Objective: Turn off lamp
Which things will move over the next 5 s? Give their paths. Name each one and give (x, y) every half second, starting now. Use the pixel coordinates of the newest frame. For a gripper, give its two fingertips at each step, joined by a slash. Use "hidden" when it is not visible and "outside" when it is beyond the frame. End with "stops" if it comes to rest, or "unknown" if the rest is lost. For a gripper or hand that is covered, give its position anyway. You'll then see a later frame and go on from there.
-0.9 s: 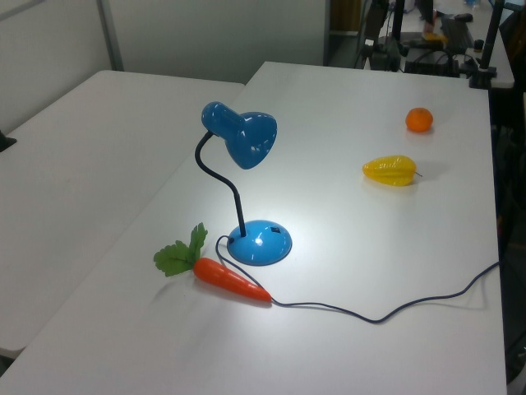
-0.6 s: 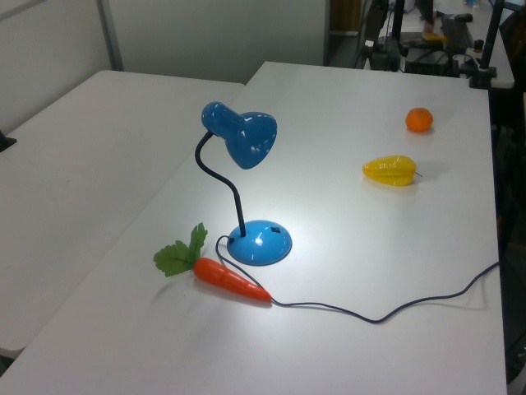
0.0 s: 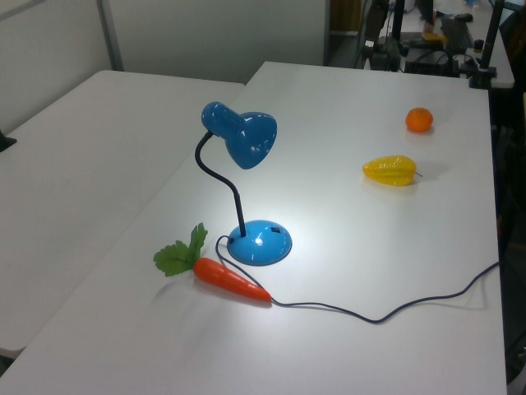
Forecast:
gripper: (374, 46)/(368, 59) (373, 47)/(368, 59) (371, 58)/(369, 62) (368, 62)/(368, 62) (367, 76)/(367, 77) (354, 104)/(354, 104) (340, 123)/(340, 123) (317, 148)/(317, 149) (302, 171)/(302, 172) (296, 194)/(296, 195) (282, 211)/(282, 211)

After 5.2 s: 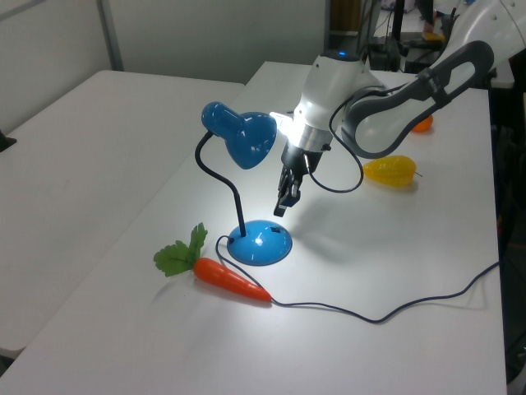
gripper: (279, 215)/(279, 215) (280, 225)/(280, 226) (279, 228)/(279, 229) (278, 230)/(278, 230) (280, 232)/(280, 232) (283, 232)/(283, 233) (315, 208)/(316, 213) (358, 134)/(360, 150) (386, 69)/(381, 81) (394, 39)/(382, 49) (378, 39)/(372, 49)

